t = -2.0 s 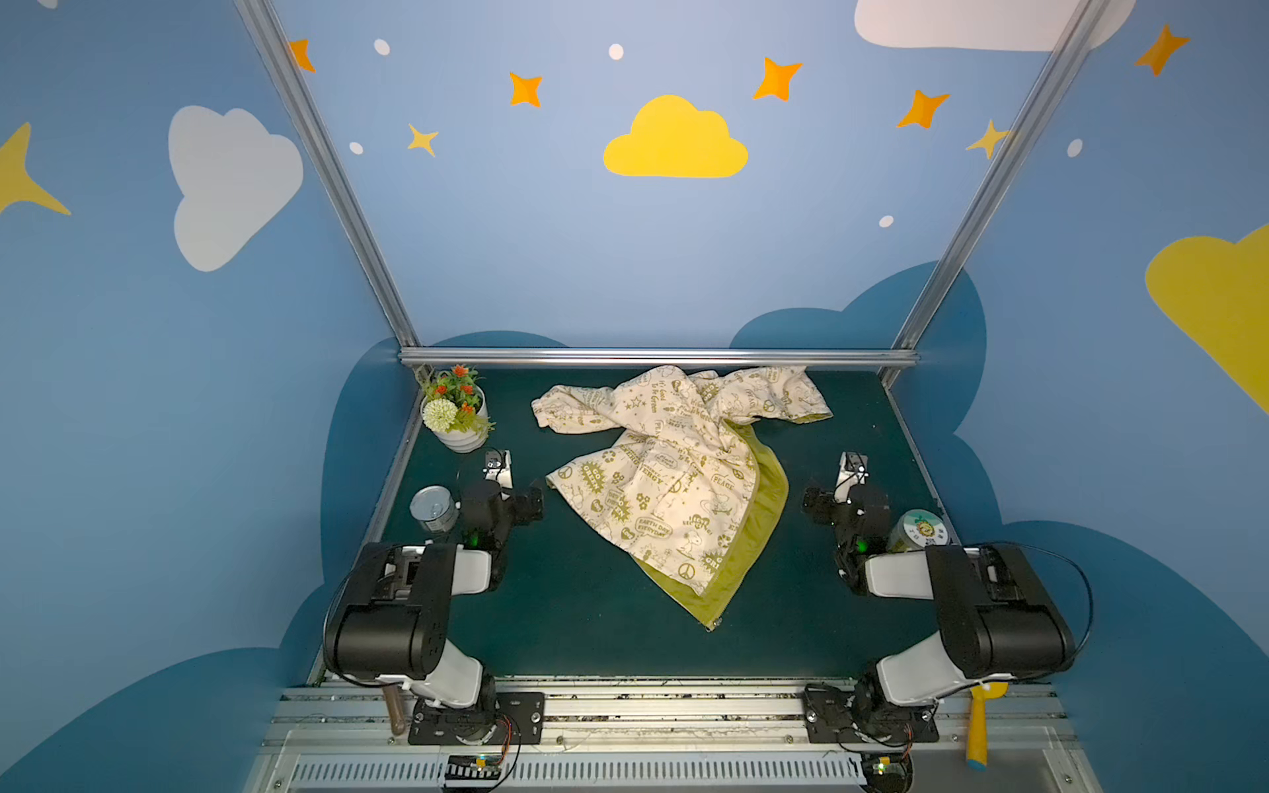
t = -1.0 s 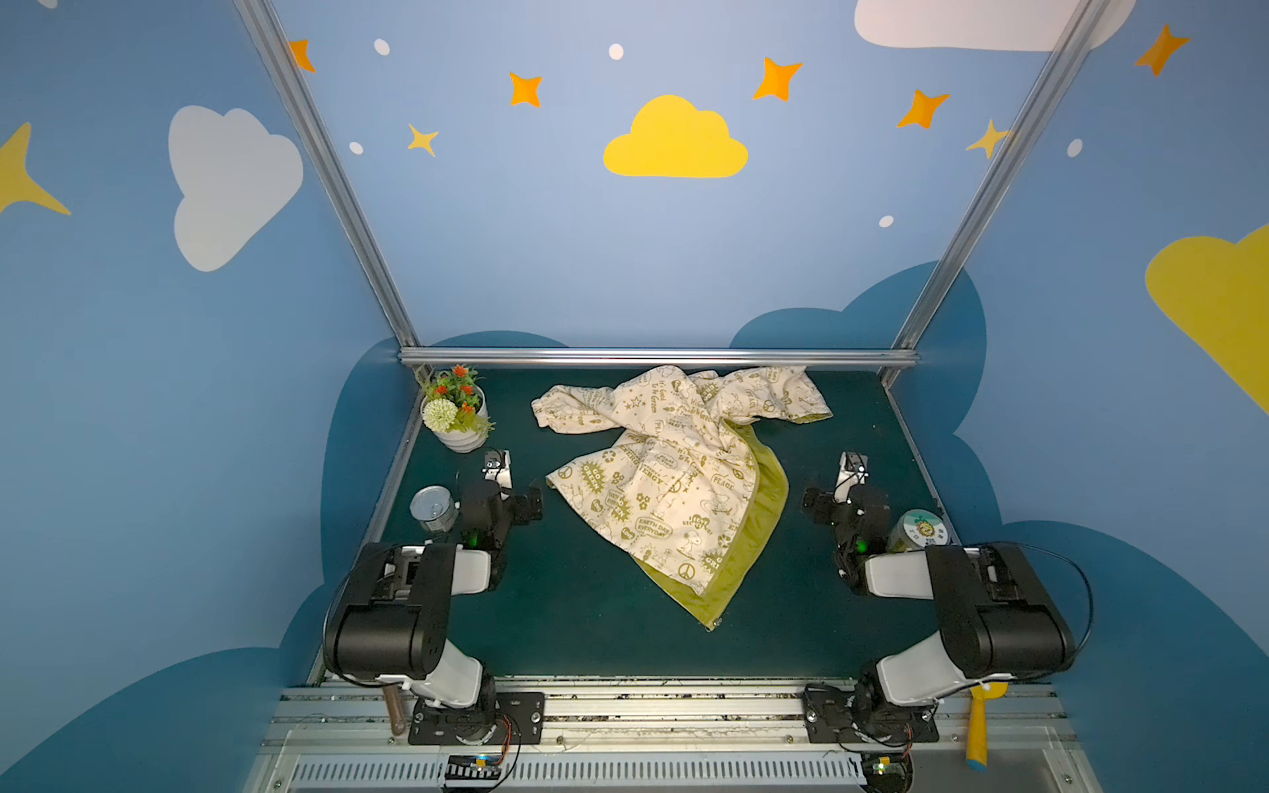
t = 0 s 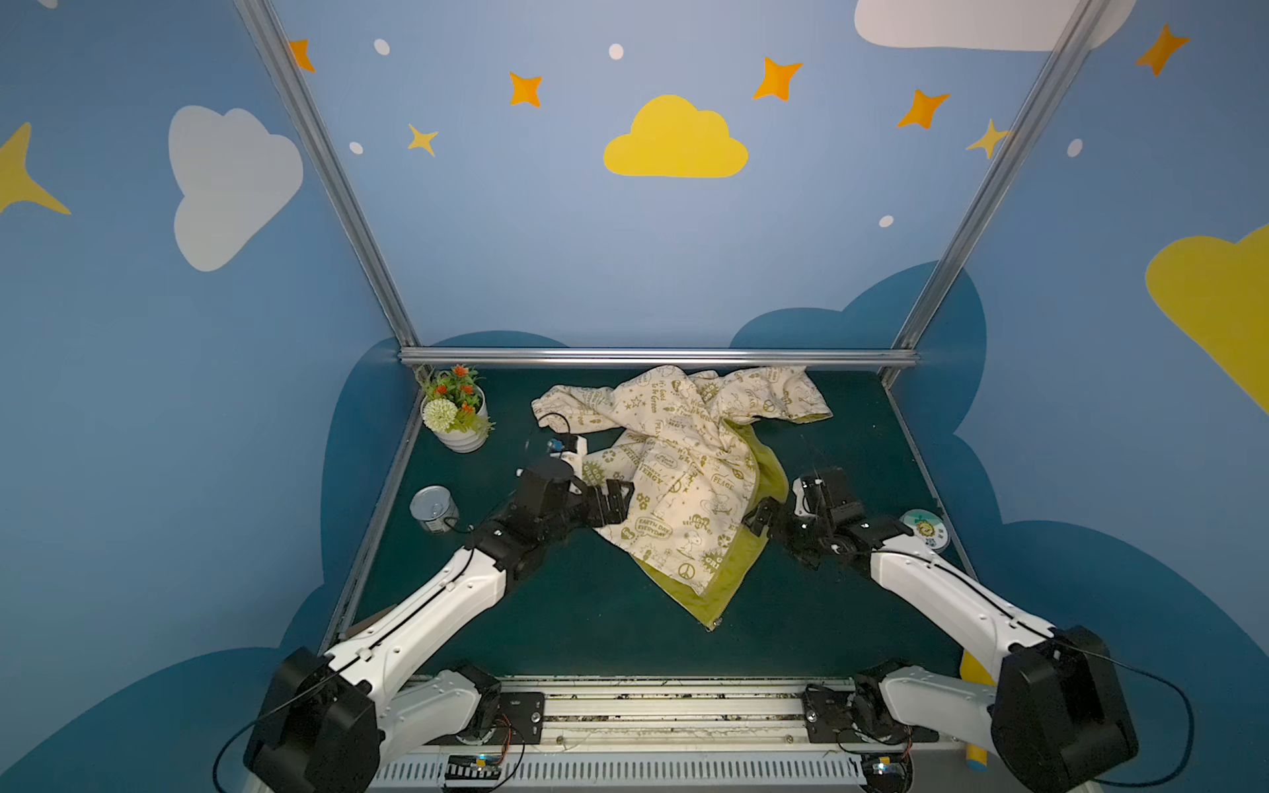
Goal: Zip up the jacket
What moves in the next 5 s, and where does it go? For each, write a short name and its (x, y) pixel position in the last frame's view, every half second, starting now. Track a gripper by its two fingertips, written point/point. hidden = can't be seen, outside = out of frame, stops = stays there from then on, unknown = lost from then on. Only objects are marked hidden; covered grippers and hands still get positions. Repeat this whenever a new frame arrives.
robot's left gripper: (588, 490)/(632, 487) (620, 550)/(663, 542) (625, 552)/(666, 539) (631, 559)/(670, 544) (634, 557)/(672, 541) (634, 560)/(673, 542) (633, 562)/(672, 545) (635, 564)/(675, 547) (635, 565)/(675, 548) (645, 572)/(686, 556) (653, 570)/(691, 549)
robot's right gripper: (745, 520)/(782, 545) (725, 518)/(757, 548) (716, 513)/(746, 540) (715, 500)/(743, 525) (723, 503)/(749, 529) (722, 498)/(745, 523) (716, 511)/(735, 533) (706, 517)/(719, 533) (700, 548)/(712, 559) (700, 571)/(706, 576) (699, 566)/(700, 566)

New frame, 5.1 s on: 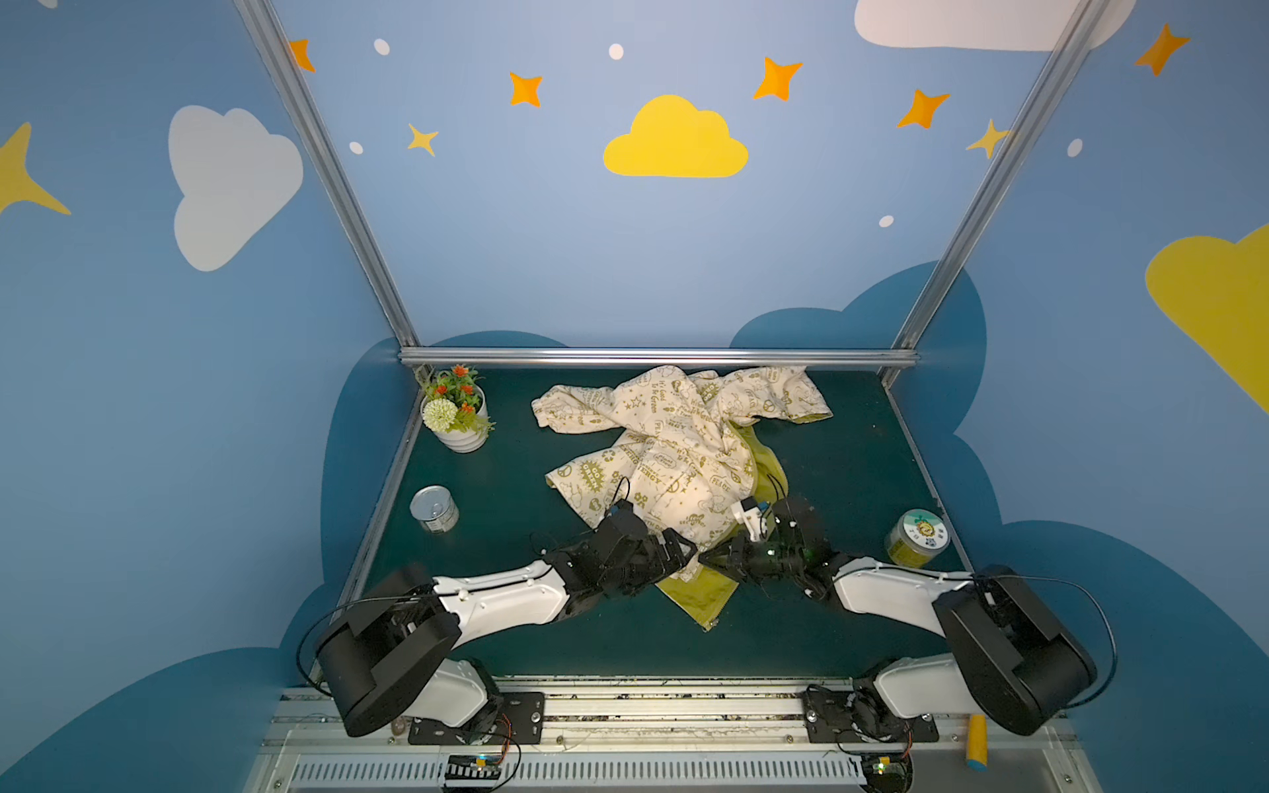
robot's left gripper: (660, 572)/(696, 551) (687, 576)/(715, 550) (687, 571)/(707, 545) (679, 559)/(683, 554) (678, 552)/(679, 551) (670, 552)/(677, 543) (671, 553)/(675, 546) (677, 546)/(677, 545) (673, 539)/(681, 525) (667, 531)/(676, 517) (662, 523)/(668, 513)
robot's right gripper: (699, 560)/(700, 560) (699, 554)/(700, 554) (699, 553)/(699, 554) (700, 548)/(701, 549) (697, 542)/(697, 542) (690, 536)/(690, 536) (695, 534)/(695, 534) (693, 531)/(693, 532) (692, 521)/(692, 521) stops

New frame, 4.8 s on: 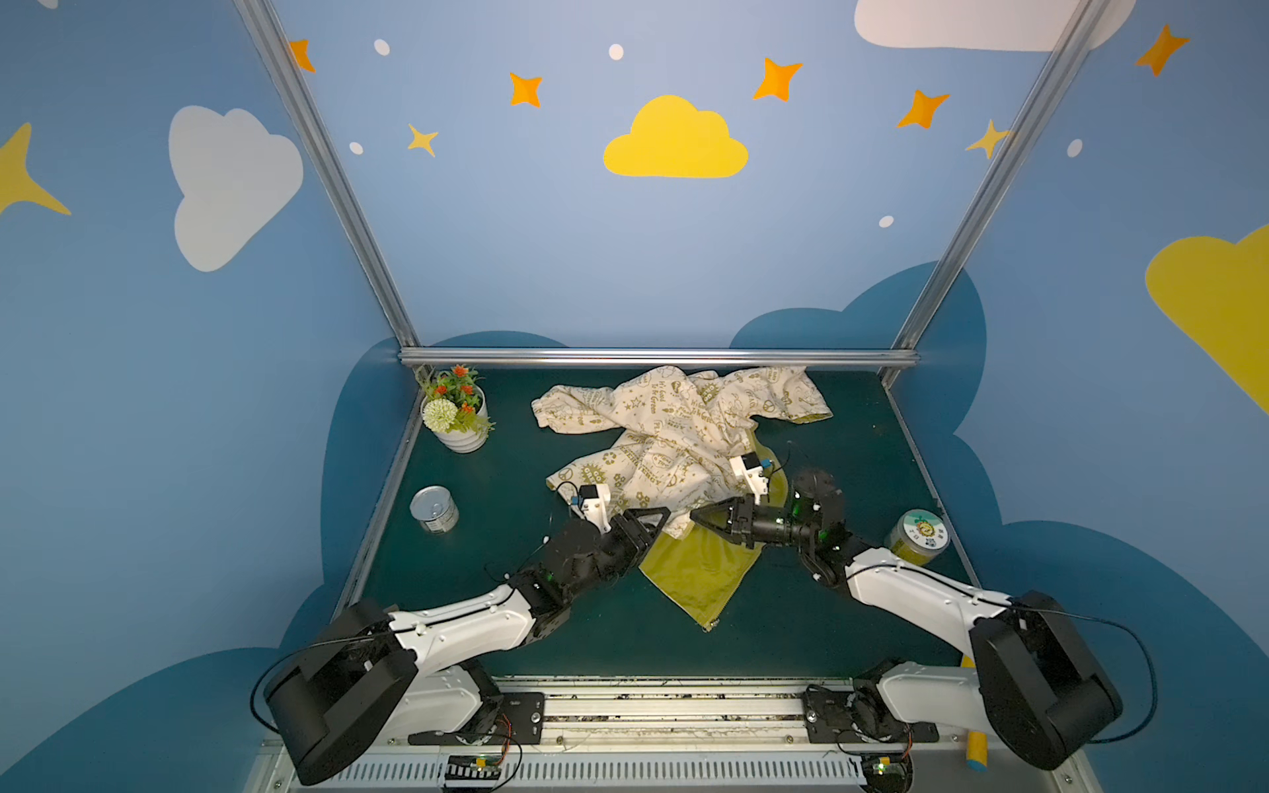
robot's right gripper: (691, 515)/(691, 516) (690, 513)/(690, 513) (683, 513)/(683, 513) (682, 504)/(682, 504) (683, 498)/(684, 499) (680, 499)/(680, 499) (679, 500)/(680, 501) (676, 496)/(676, 496) (663, 496)/(663, 496) (654, 505)/(654, 505) (648, 509)/(648, 509)

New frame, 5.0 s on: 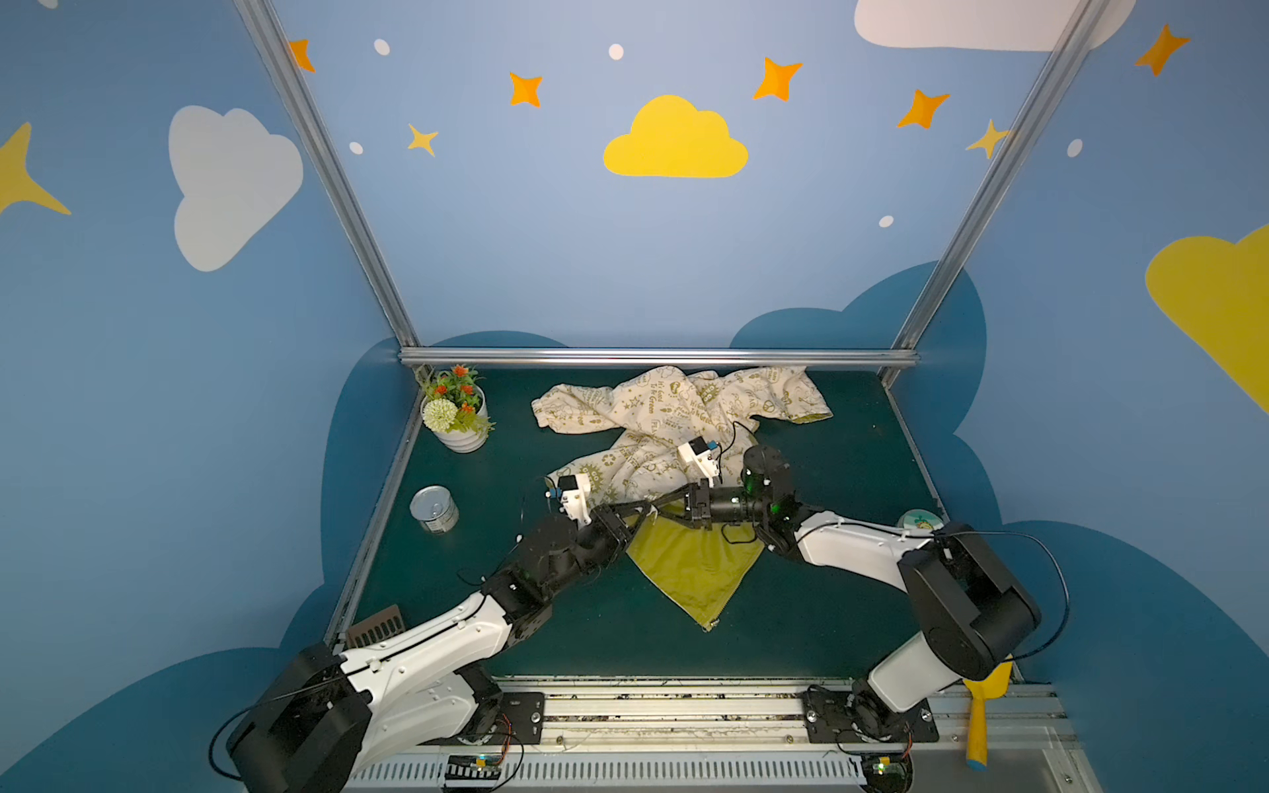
robot's left gripper: (647, 510)/(650, 505) (646, 512)/(652, 502) (642, 514)/(649, 502) (641, 516)/(647, 507) (640, 519)/(640, 518) (635, 526)/(635, 526) (633, 528)/(634, 528) (631, 529)/(632, 528) (636, 511)/(637, 510) (658, 504)/(659, 504) (640, 524)/(641, 524)
robot's right gripper: (648, 509)/(648, 510) (645, 515)/(645, 516) (645, 515)/(645, 516) (647, 513)/(647, 513) (654, 501)/(659, 508) (718, 567)/(736, 584) (726, 569)/(738, 584) (733, 573)/(734, 574) (748, 560)/(749, 561) (800, 548)/(800, 548) (707, 544)/(708, 545)

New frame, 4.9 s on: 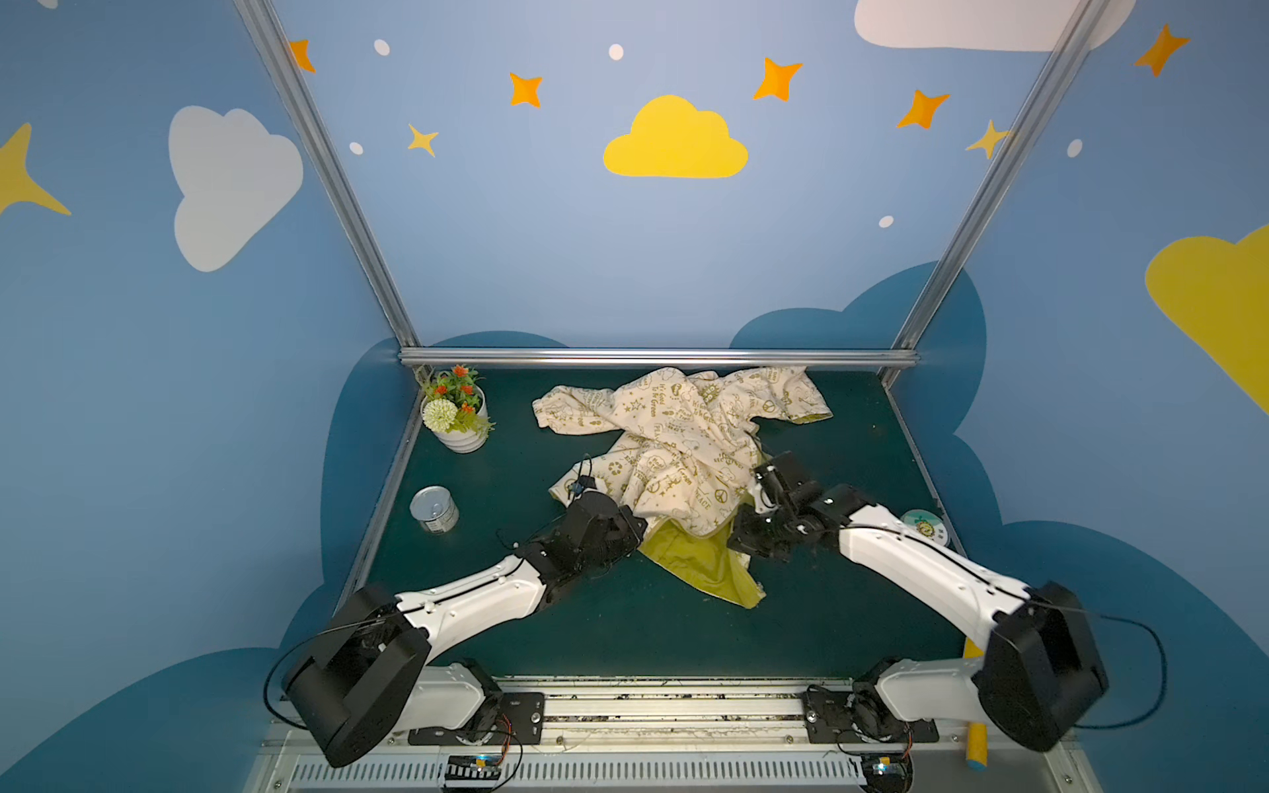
robot's left gripper: (644, 524)/(645, 523) (611, 527)/(611, 526) (593, 538)/(594, 537) (593, 548)/(594, 547) (596, 547)/(596, 546) (593, 545)/(594, 544) (589, 547)/(590, 546) (609, 507)/(610, 507) (656, 492)/(656, 491) (689, 453)/(690, 453) (709, 435)/(710, 435)
robot's right gripper: (728, 544)/(729, 544) (647, 546)/(657, 551) (627, 552)/(643, 561) (647, 575)/(670, 583) (645, 586)/(667, 594) (652, 594)/(665, 596) (660, 596)/(662, 596) (660, 562)/(661, 562) (691, 525)/(691, 525) (740, 499)/(740, 499) (732, 495)/(732, 495)

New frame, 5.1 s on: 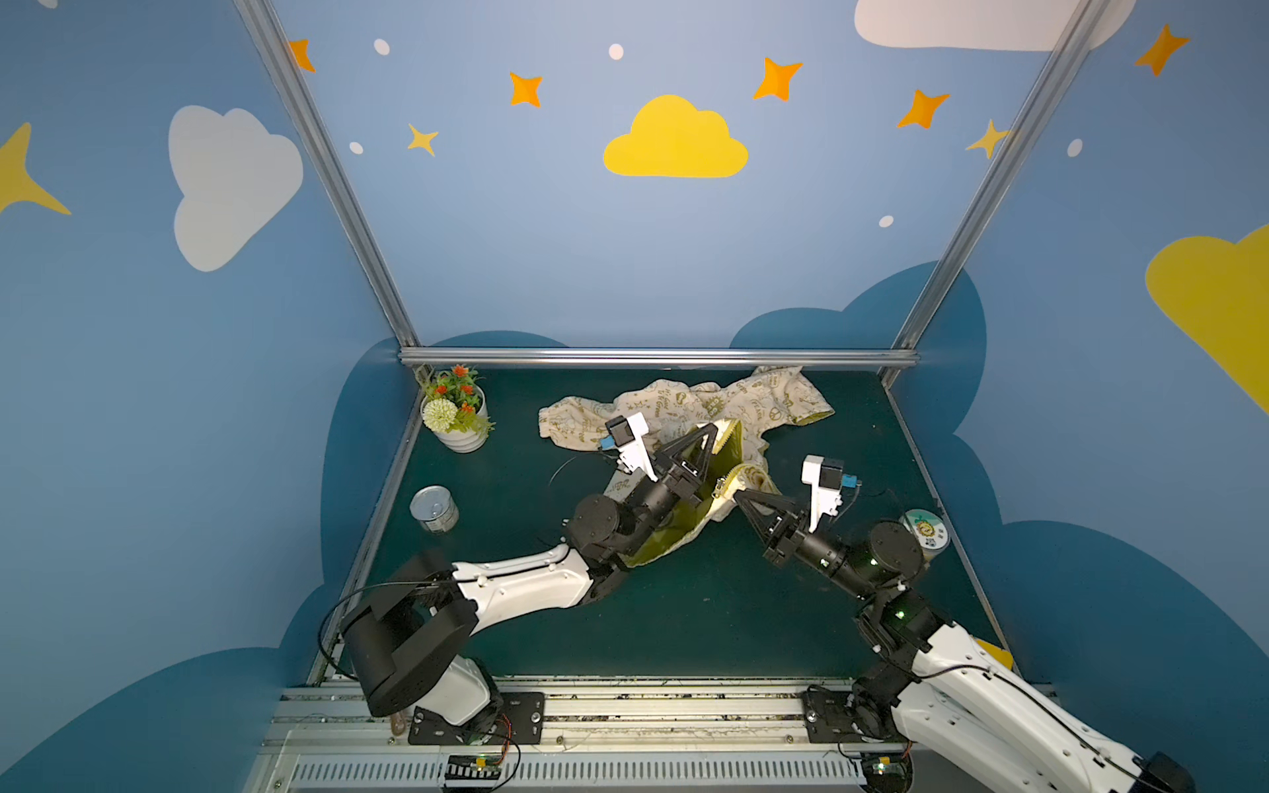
cream patterned jacket with green lining: (684, 446) (694, 478) (692, 496) (690, 416) (688, 447) stops
robot's left gripper: (714, 427)/(715, 427) (745, 399)/(746, 400) (682, 393)/(682, 393) (626, 259)/(627, 260) (698, 491)/(699, 491) (705, 513)/(706, 513) (704, 511)/(704, 512) (703, 513)/(704, 513) (702, 512)/(703, 512) (687, 481)/(688, 481) (712, 453)/(712, 454)
robot's right gripper: (736, 493)/(736, 493) (757, 472)/(757, 472) (747, 473)/(748, 473) (771, 334)/(772, 333) (754, 547)/(755, 547) (766, 575)/(767, 575) (766, 582)/(775, 586) (760, 582)/(778, 589) (763, 578)/(764, 579) (750, 541)/(751, 541) (739, 503)/(739, 503)

